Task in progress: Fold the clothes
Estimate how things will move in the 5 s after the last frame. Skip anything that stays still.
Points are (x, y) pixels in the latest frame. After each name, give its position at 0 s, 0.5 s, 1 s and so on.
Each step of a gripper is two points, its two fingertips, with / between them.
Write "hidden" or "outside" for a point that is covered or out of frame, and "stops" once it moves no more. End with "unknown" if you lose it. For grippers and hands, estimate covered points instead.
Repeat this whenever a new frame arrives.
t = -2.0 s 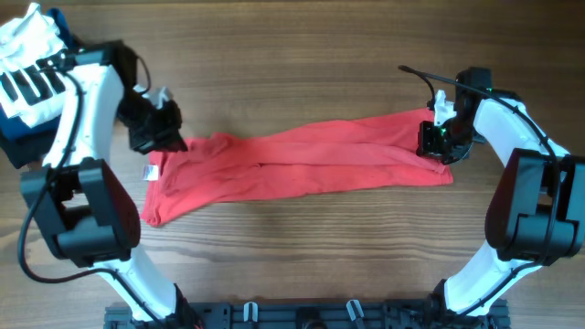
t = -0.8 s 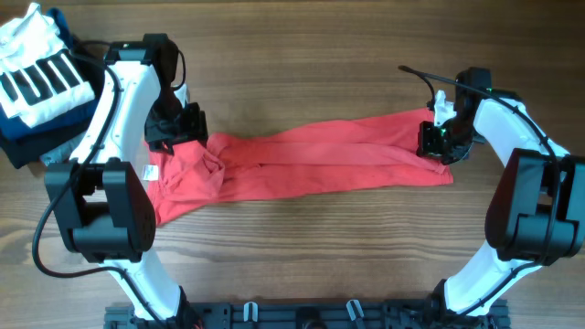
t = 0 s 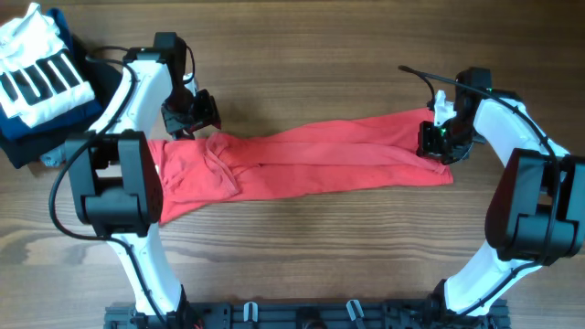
robot's left gripper: (194, 135)/(217, 126) (212, 133)/(216, 131) (222, 123)/(222, 123) (258, 105)/(258, 105) (274, 127)/(274, 127) (258, 136)/(279, 132) (187, 133)/(211, 124) (179, 167)/(201, 159) (159, 185)/(167, 180) (148, 157)/(168, 145) (161, 171)/(175, 161)

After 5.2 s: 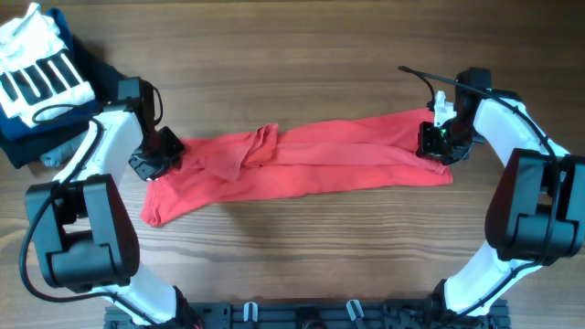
red t-shirt: (295, 164) (294, 164) (284, 167) stops
robot's left gripper: (167, 168)/(170, 165) (162, 174)/(162, 174) (135, 187)/(146, 177) (126, 180)/(139, 167) (155, 124)/(171, 111) (237, 123)/(256, 118) (242, 131)/(261, 127) (246, 130)/(250, 129) (247, 126)/(247, 126) (260, 139)/(260, 139) (270, 151)/(273, 151)

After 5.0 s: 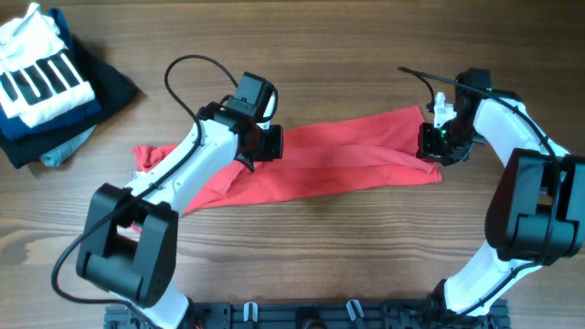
red t-shirt: (282, 167) (282, 167) (282, 167) (282, 167) (282, 167) (282, 167) (282, 167) (295, 167) (341, 164) (317, 167) (311, 168)
robot's left gripper: (270, 151)/(273, 151) (253, 139)/(276, 139) (234, 152)/(255, 149) (239, 165)/(259, 162) (209, 153)/(245, 143) (203, 161)/(239, 150) (203, 163)/(238, 152) (202, 159)/(237, 148) (171, 157)/(204, 139) (172, 163)/(205, 145) (172, 165)/(205, 147)
robot's right gripper: (419, 156)/(421, 157) (419, 157)/(421, 157) (419, 157)/(421, 157) (415, 156)/(425, 158) (416, 149)/(431, 152) (427, 146)/(445, 149) (410, 149)/(424, 150) (422, 146)/(422, 146) (482, 132)/(483, 132) (396, 130)/(397, 130) (372, 139)/(373, 139)

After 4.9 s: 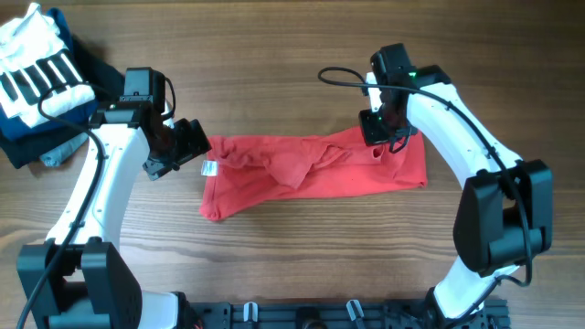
robot's right gripper: (374, 138)/(375, 138) (365, 146)/(368, 145) (347, 150)/(356, 148) (365, 125)/(376, 124) (339, 129)/(348, 128) (362, 122)/(372, 120) (338, 168)/(349, 165) (345, 173)/(358, 172) (347, 180)/(358, 179) (360, 183)/(361, 183) (358, 188)/(360, 188)

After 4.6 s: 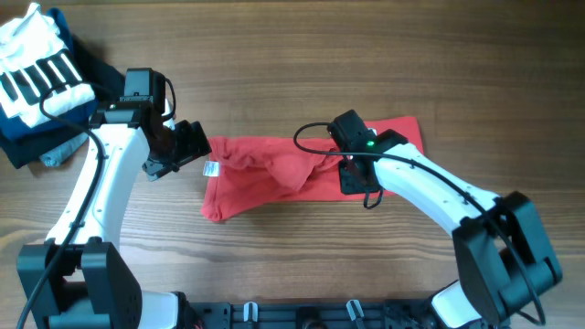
red t-shirt: (313, 167) (313, 168) (313, 169) (313, 169) (313, 169) (313, 169) (313, 169) (313, 169) (287, 164) (263, 160) (268, 160)
robot's left gripper: (172, 166)/(206, 150) (172, 166)/(206, 150) (172, 166)/(206, 150) (170, 168)/(208, 149) (184, 180)/(221, 162) (203, 177)/(236, 160) (213, 173)/(242, 160) (234, 174)/(235, 174) (198, 162)/(198, 162) (147, 124)/(147, 124) (224, 123)/(224, 123)
robot's right gripper: (362, 182)/(362, 182) (354, 187)/(355, 187) (348, 190)/(359, 188) (370, 147)/(385, 148) (360, 164)/(374, 164) (360, 164)/(374, 164) (360, 164)/(374, 164) (360, 164)/(374, 164) (358, 166)/(374, 167) (397, 137)/(418, 141) (408, 136)/(429, 140)

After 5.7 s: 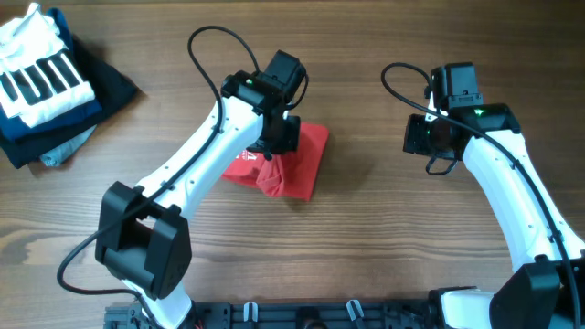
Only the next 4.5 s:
robot's left gripper: (280, 148)/(281, 148) (286, 153)/(289, 153) (276, 148)/(308, 153) (184, 110)/(220, 98) (183, 126)/(215, 113) (183, 128)/(215, 114) (183, 128)/(215, 115) (183, 129)/(215, 116) stops
robot's right gripper: (408, 140)/(429, 144) (408, 141)/(429, 145) (408, 142)/(429, 145) (325, 147)/(346, 137) (294, 156)/(314, 145) (294, 149)/(315, 137) (278, 162)/(298, 148) (307, 144)/(307, 144) (334, 119)/(335, 119) (333, 125)/(355, 121)

